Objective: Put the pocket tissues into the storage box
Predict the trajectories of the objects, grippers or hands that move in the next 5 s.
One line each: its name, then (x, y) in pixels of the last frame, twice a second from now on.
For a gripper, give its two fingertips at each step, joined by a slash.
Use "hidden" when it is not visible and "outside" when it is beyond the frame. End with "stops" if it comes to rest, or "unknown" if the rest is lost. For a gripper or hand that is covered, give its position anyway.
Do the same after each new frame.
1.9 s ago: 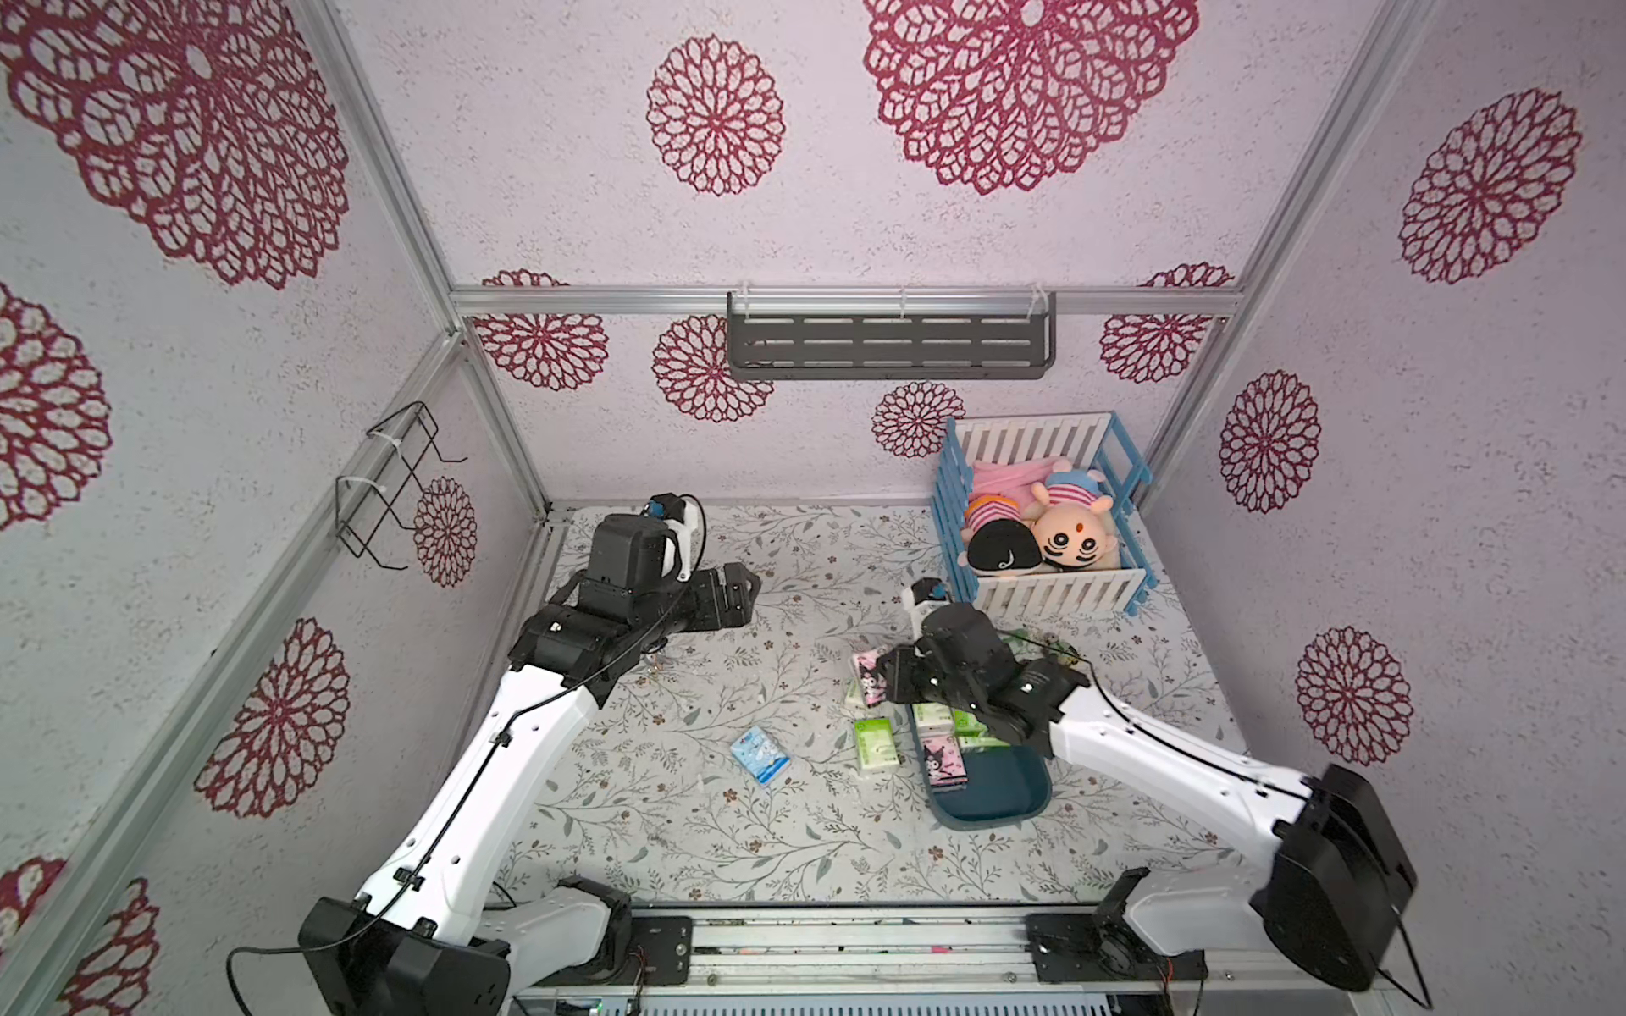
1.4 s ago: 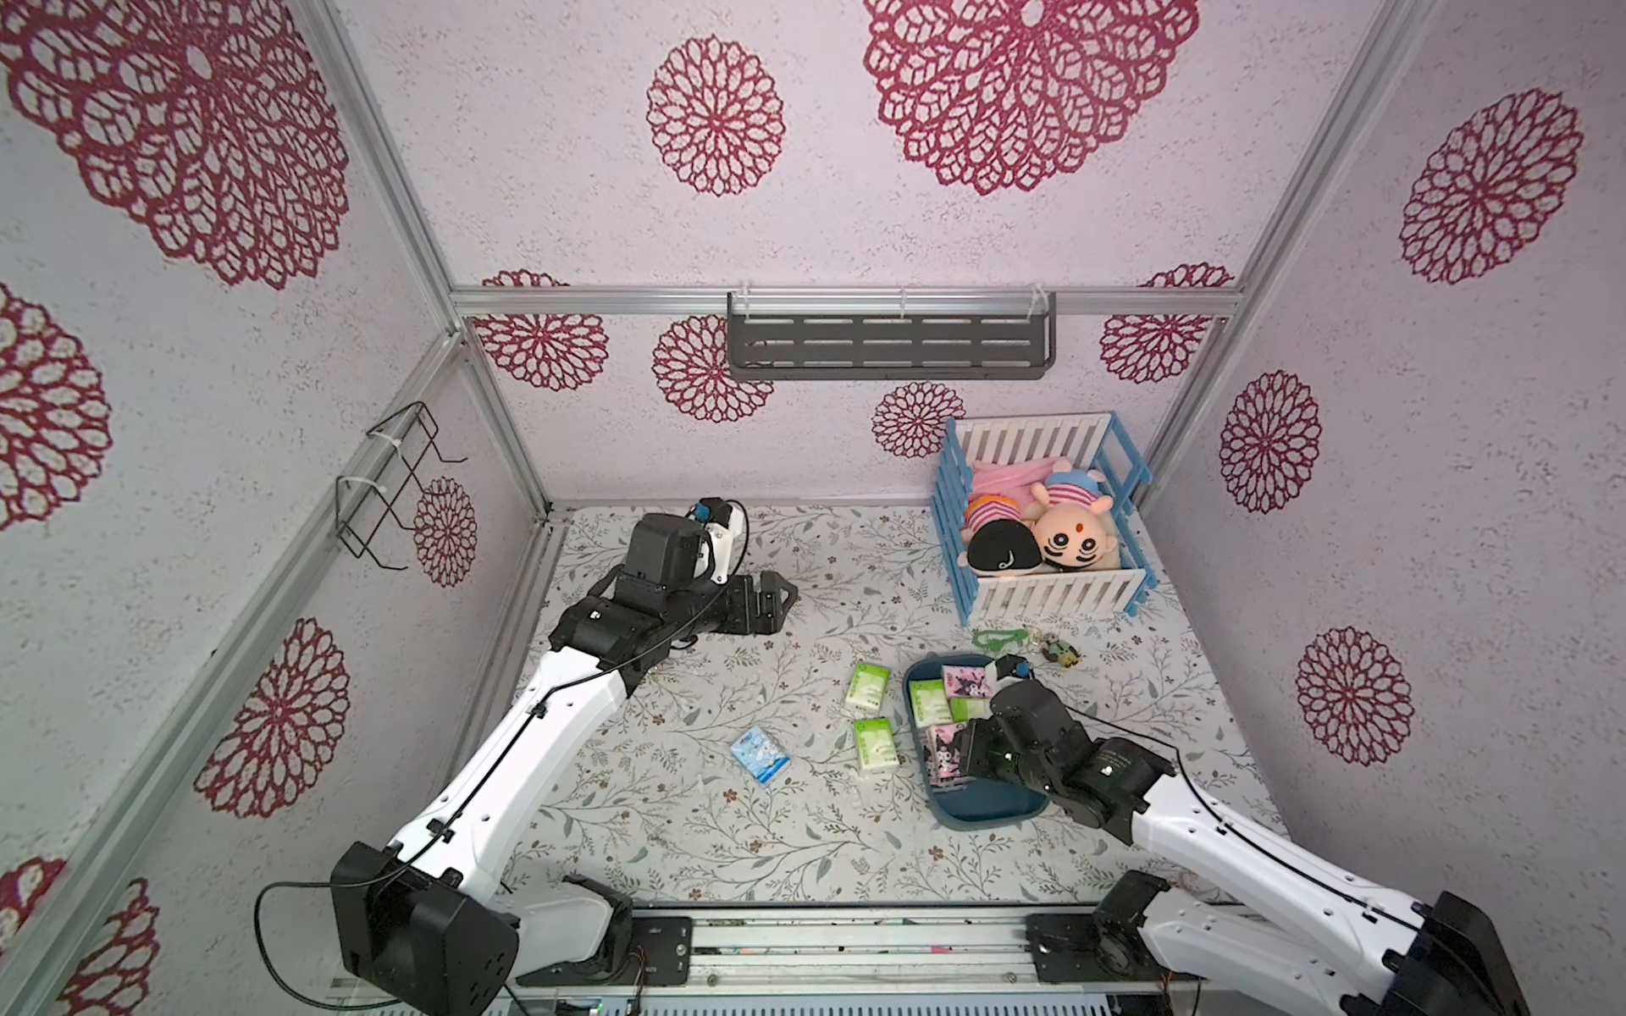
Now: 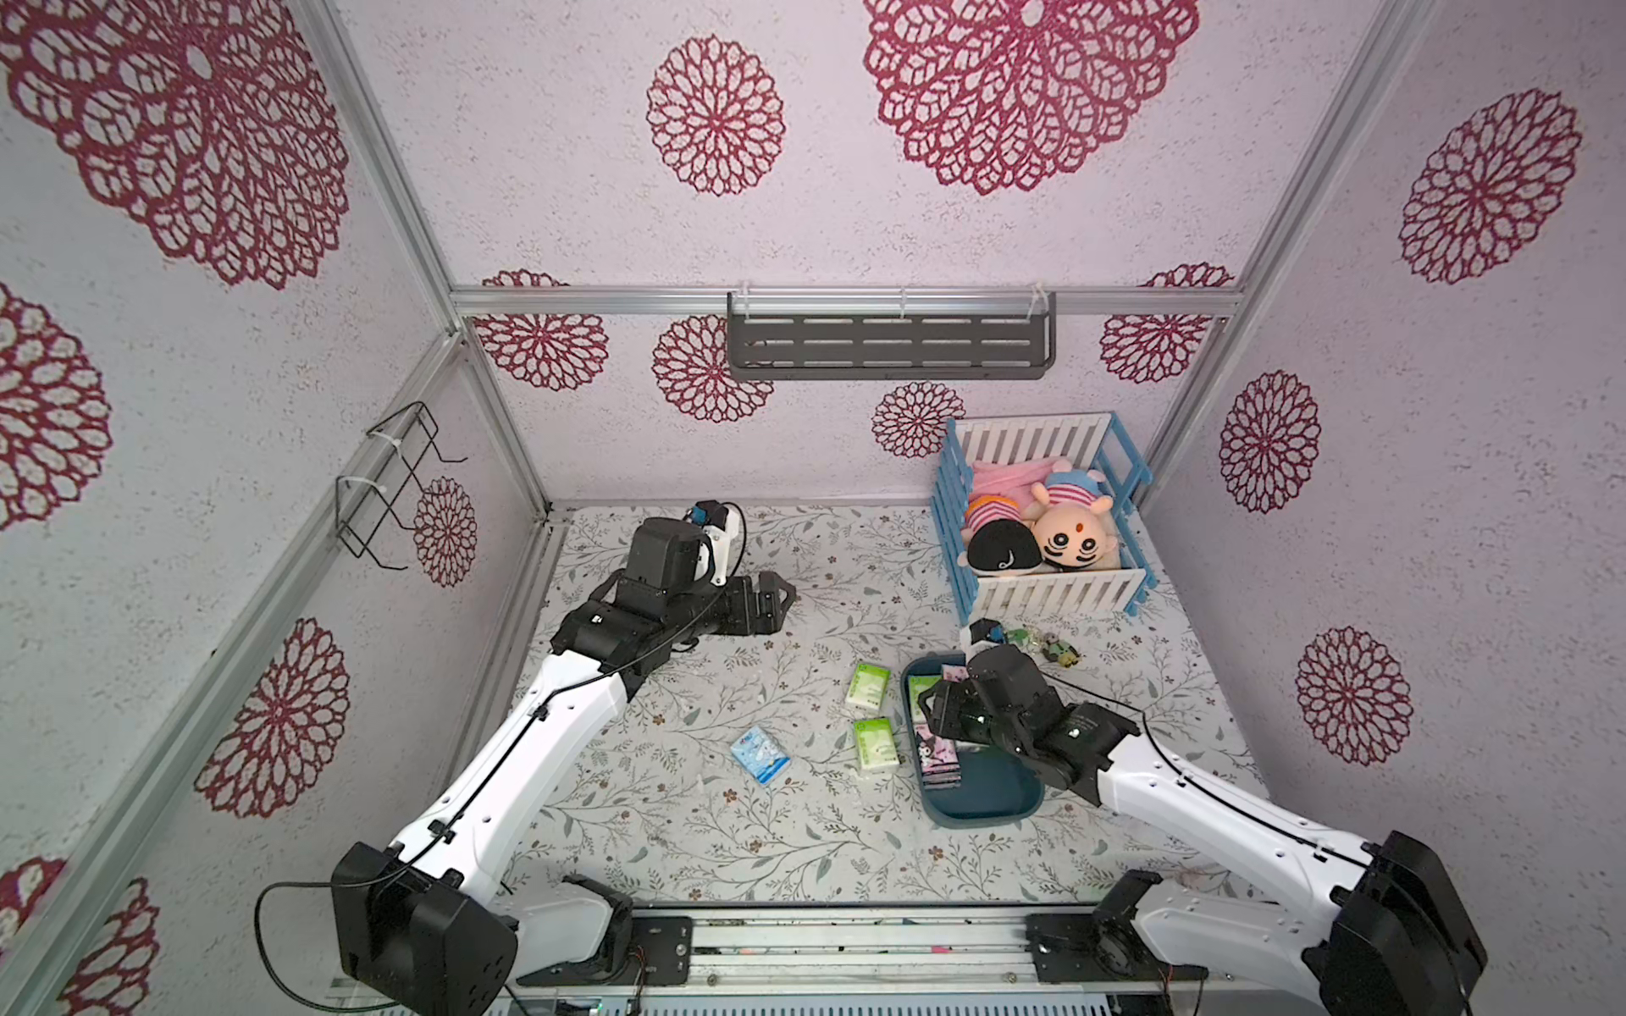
blue tissue pack: (760, 754) (760, 754) (758, 756) (755, 757) (797, 745) (936, 725) (983, 755) (984, 774) (986, 780) (985, 772) (984, 764)
robot's left gripper: (732, 592)/(793, 592) (625, 605)/(680, 574) (612, 626)/(665, 590) (613, 627)/(665, 592) (613, 626)/(667, 592) (674, 604)/(735, 586) (682, 605)/(743, 589) (677, 603)/(740, 588) stops
robot's right gripper: (919, 701)/(941, 705) (795, 710)/(823, 702) (750, 751)/(778, 738) (751, 752)/(769, 744) (788, 746)/(792, 745) (945, 707)/(949, 710) (1003, 758)/(1005, 763) (991, 753)/(1004, 778) (976, 740)/(998, 753) (988, 776)/(989, 777) (1001, 791)/(1001, 792)

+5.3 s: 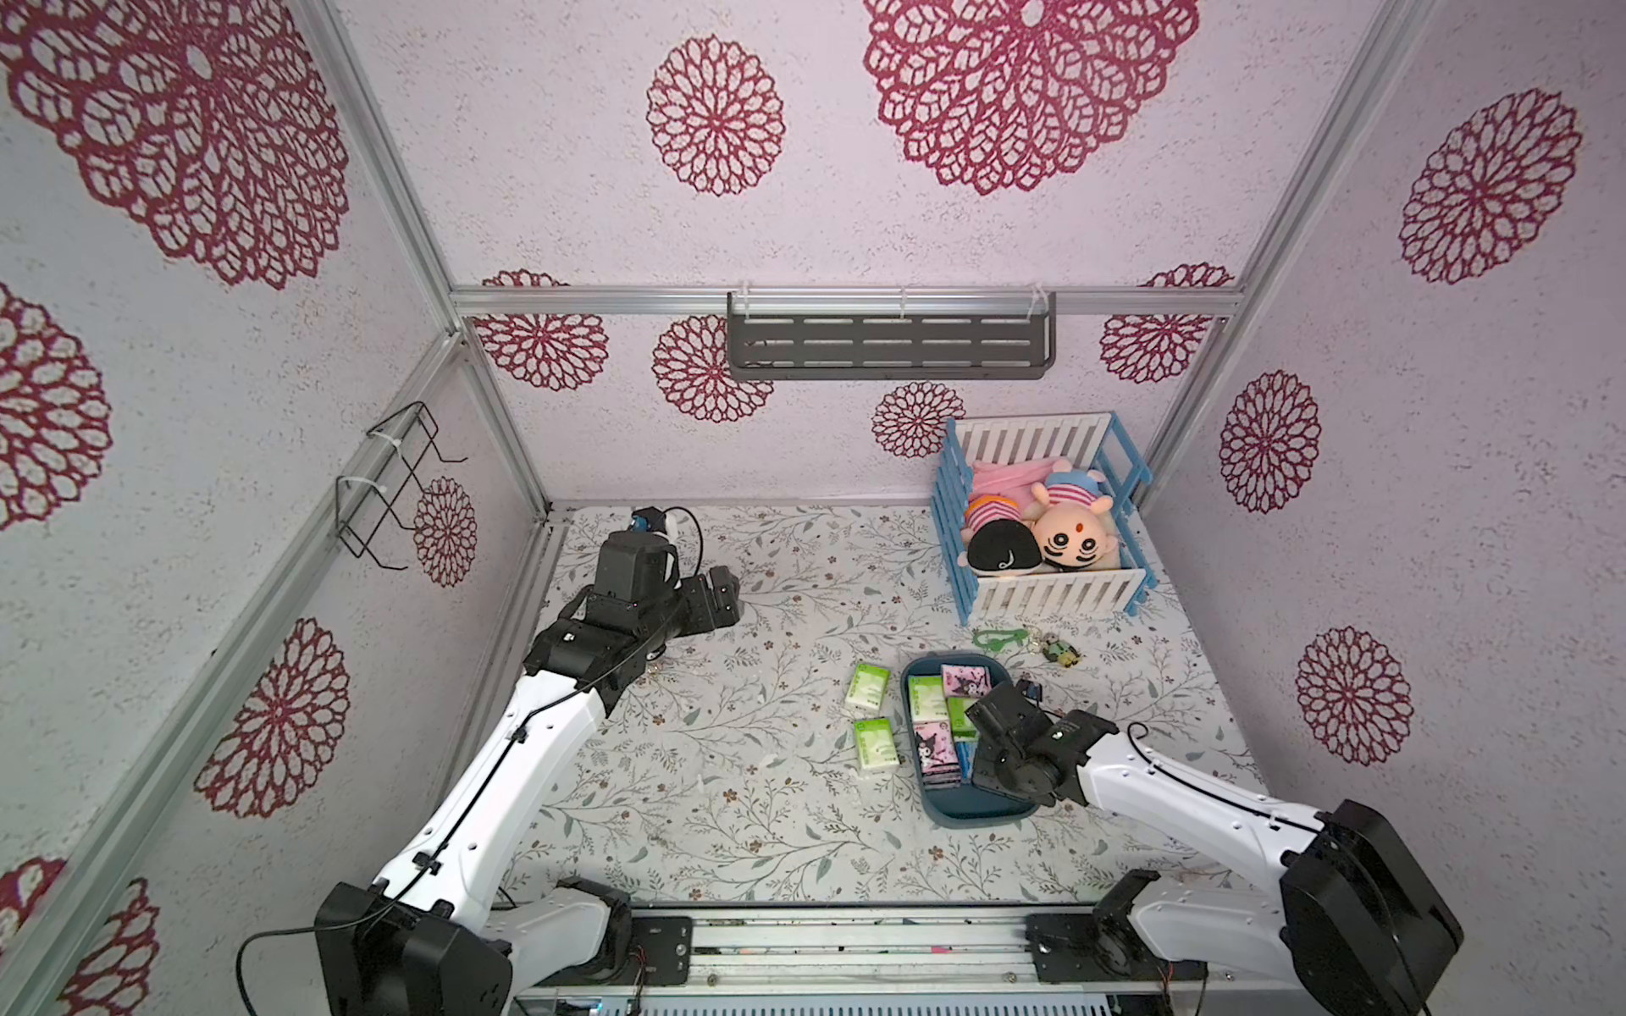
robot's left gripper: (672, 596)/(737, 583) (670, 593)/(734, 580) (612, 622)/(667, 589) (620, 632)/(674, 599) (620, 627)/(673, 594) (618, 622)/(672, 590) (616, 624)/(671, 592) (605, 627)/(662, 595) (592, 630)/(651, 597) (603, 629)/(660, 597) (609, 630)/(664, 598)
robot's right gripper: (996, 775)/(997, 775) (984, 722)/(1010, 730) (847, 622)/(876, 622) (840, 659)/(871, 659) (860, 664)/(892, 665) (850, 665)/(881, 665) (830, 671)/(864, 666) (845, 680)/(880, 675) (846, 666)/(882, 663) (853, 677)/(889, 674) (844, 692)/(876, 690)

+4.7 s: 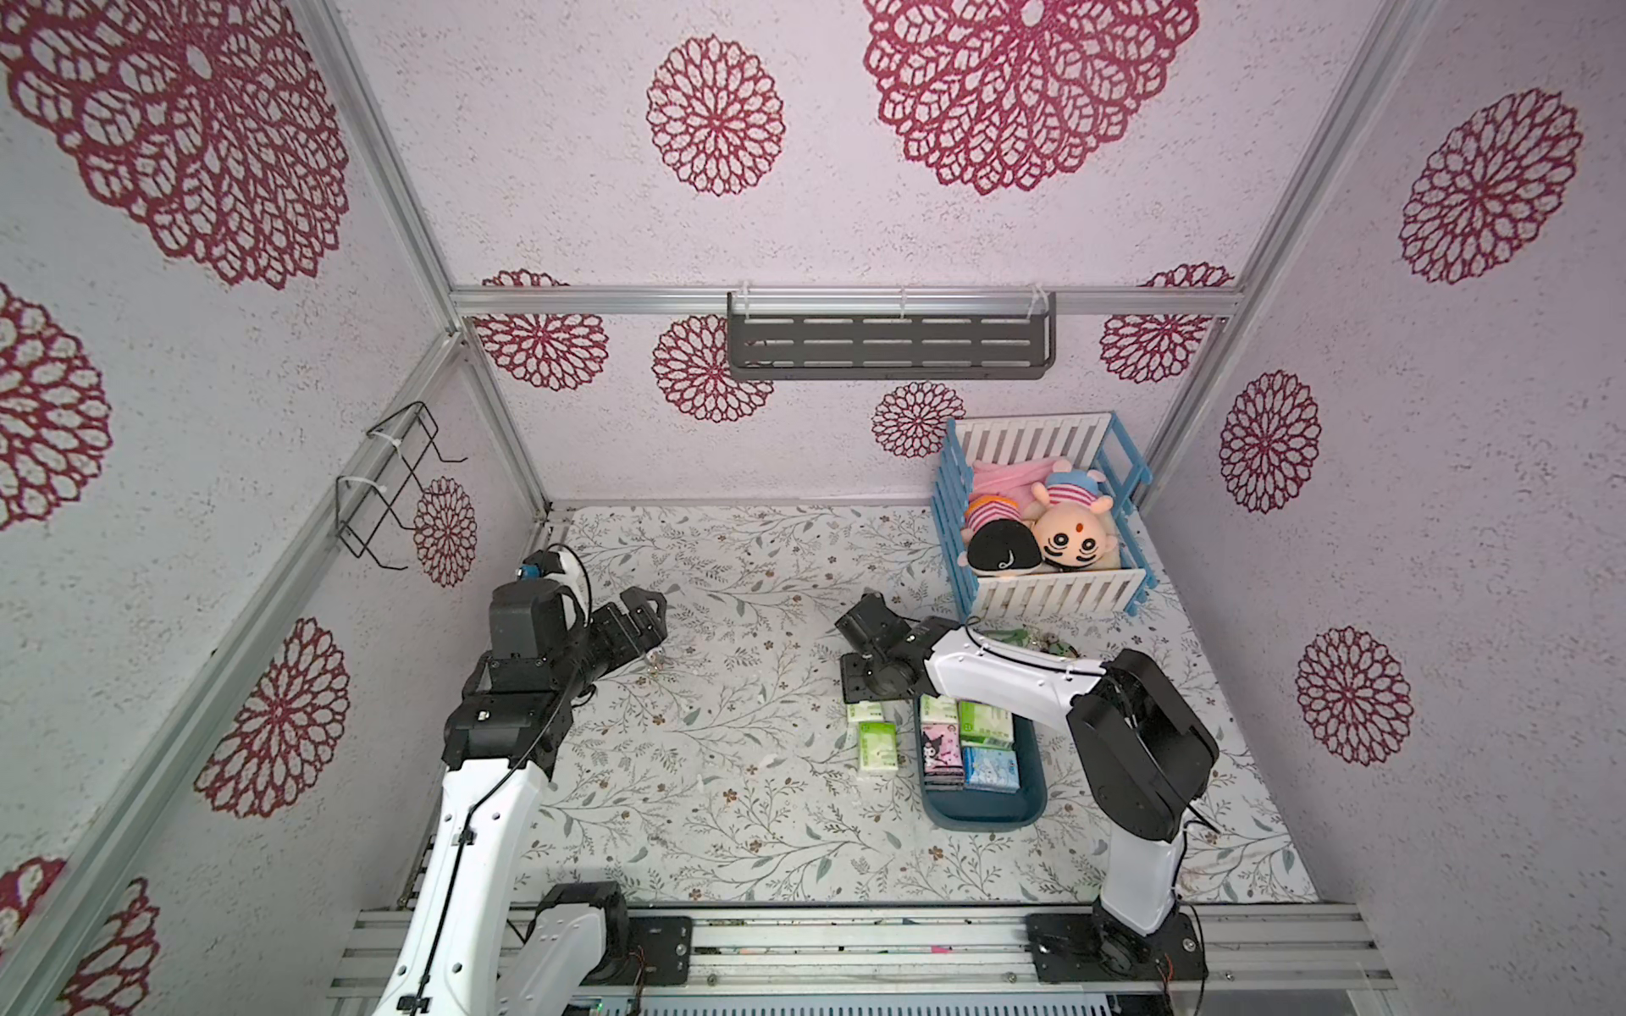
green tissue pack: (864, 704) (864, 704) (857, 699) hidden (993, 747) stops
robot's right gripper: (849, 683)/(884, 681) (845, 692)/(875, 690) (843, 689)/(852, 688) (849, 656)/(850, 656) (985, 721)/(986, 721) (1009, 730)/(1010, 731) (1006, 744)/(1006, 746) (1008, 768)/(1009, 769) (1017, 761)/(1017, 762) (1001, 728)/(1006, 752) (996, 684)/(1009, 722)

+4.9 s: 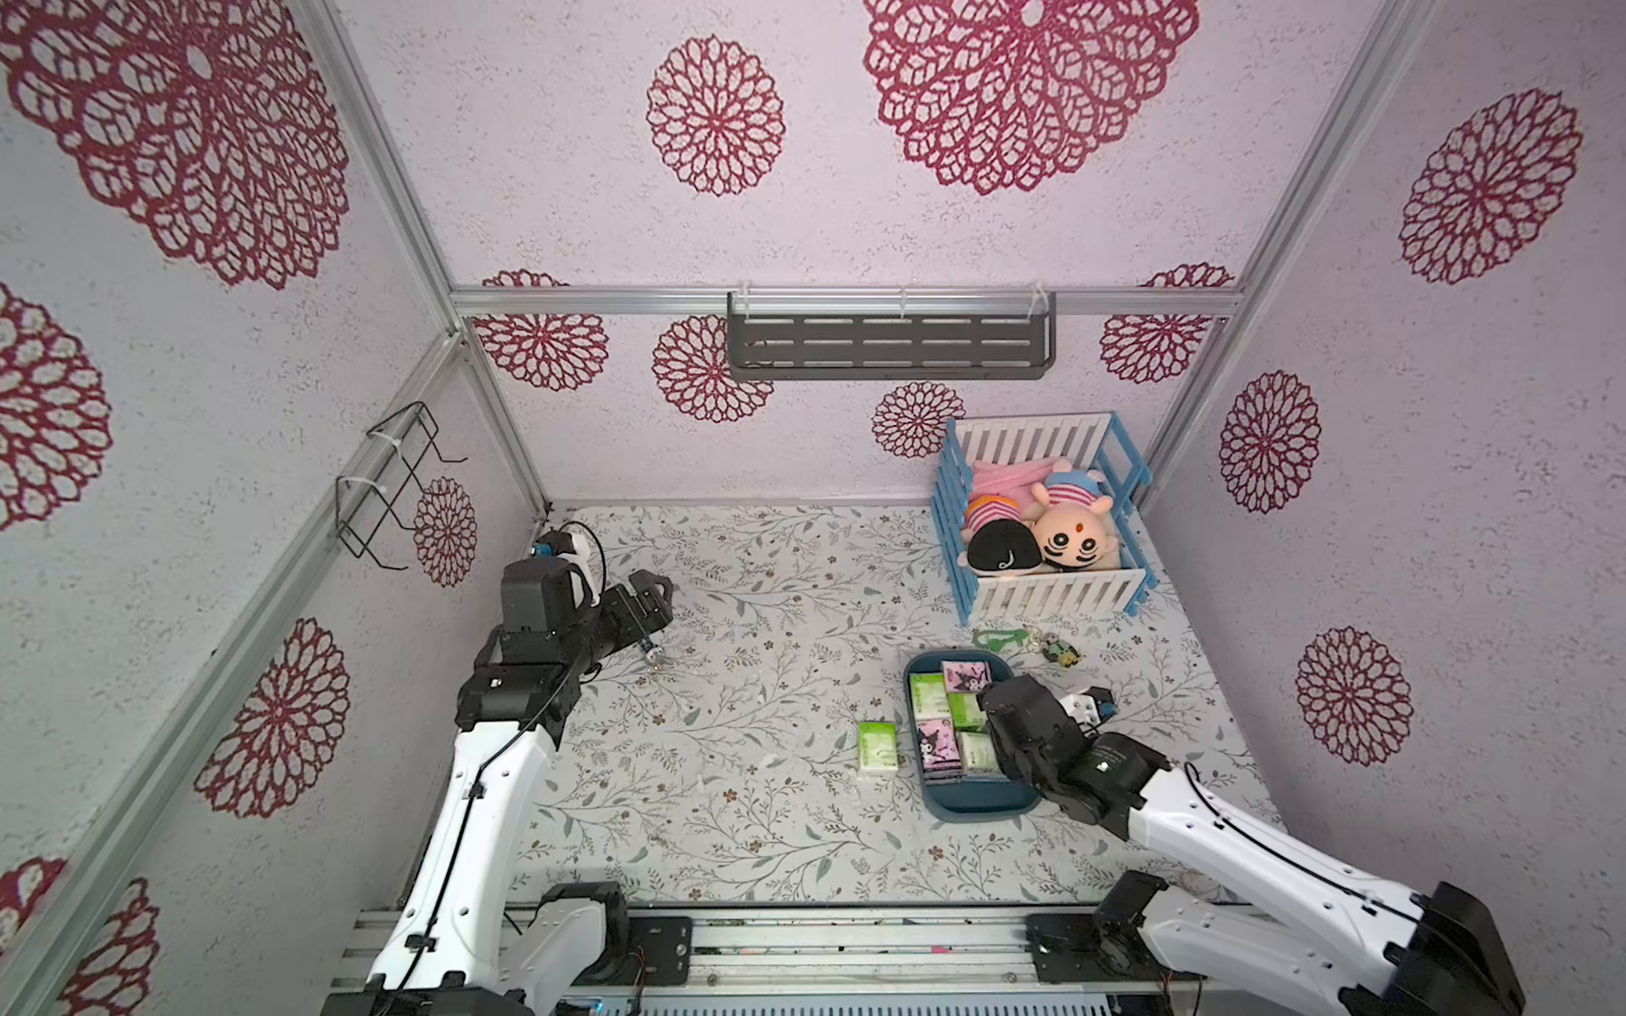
green tissue pack: (877, 744) (877, 744) (877, 744) hidden hidden hidden hidden hidden (917, 698) hidden hidden
robot's left gripper: (613, 612)/(670, 583) (606, 595)/(663, 565) (576, 608)/(637, 576) (600, 632)/(660, 603) (652, 628)/(709, 604) (648, 621)/(706, 597) (640, 618)/(700, 595) stops
robot's right gripper: (990, 687)/(1002, 725) (973, 684)/(1000, 716) (808, 617)/(850, 618) (793, 671)/(834, 662) (832, 737)/(872, 728) (858, 749)/(899, 741) (866, 745)/(883, 742) (860, 731)/(861, 731) (927, 705)/(928, 705) (996, 773)/(996, 773) (985, 766)/(999, 775)

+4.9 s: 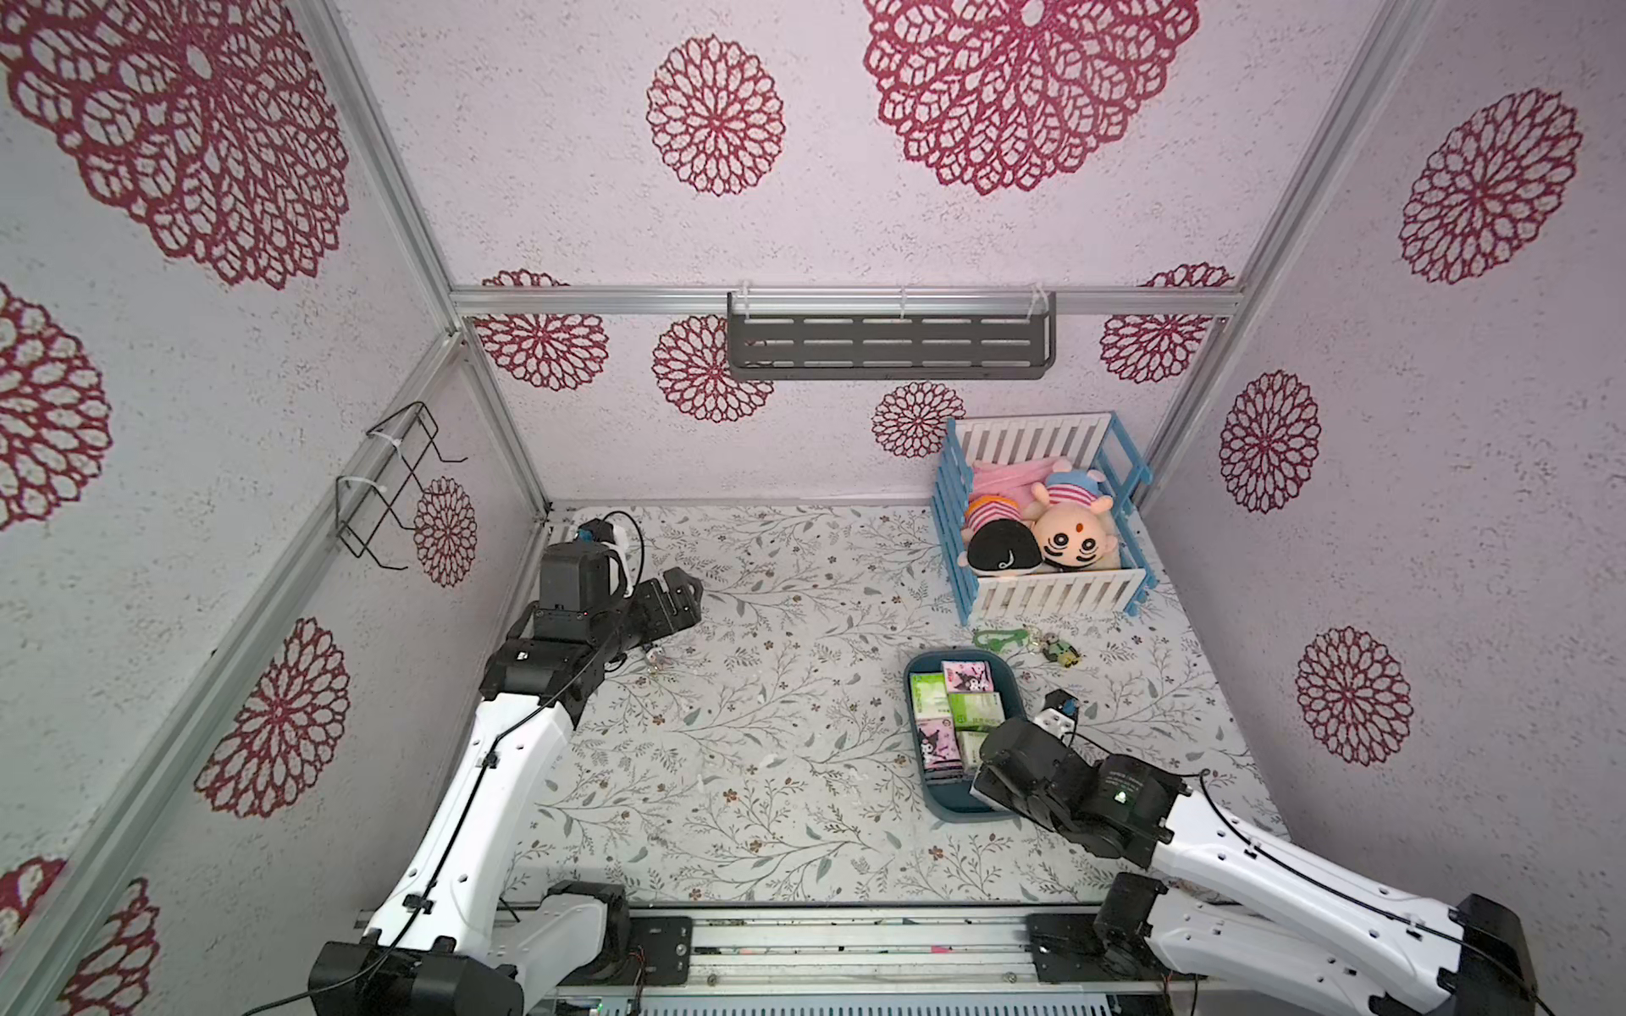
robot's left gripper: (641, 608)/(700, 586) (640, 608)/(700, 586) (639, 608)/(698, 585) (641, 610)/(701, 587) (641, 604)/(701, 581) (640, 602)/(700, 580) (590, 606)/(659, 589) (560, 646)/(625, 627) (559, 636)/(622, 620) stops
robot's right gripper: (991, 770)/(993, 771) (989, 754)/(1002, 762) (970, 778)/(975, 781) (1000, 791)/(1017, 800) (987, 750)/(1016, 761) (971, 784)/(972, 784) (909, 667)/(969, 674) (1022, 597)/(1087, 614) (1022, 636)/(1087, 645) (1011, 621)/(1075, 624) (1011, 631)/(1075, 629)

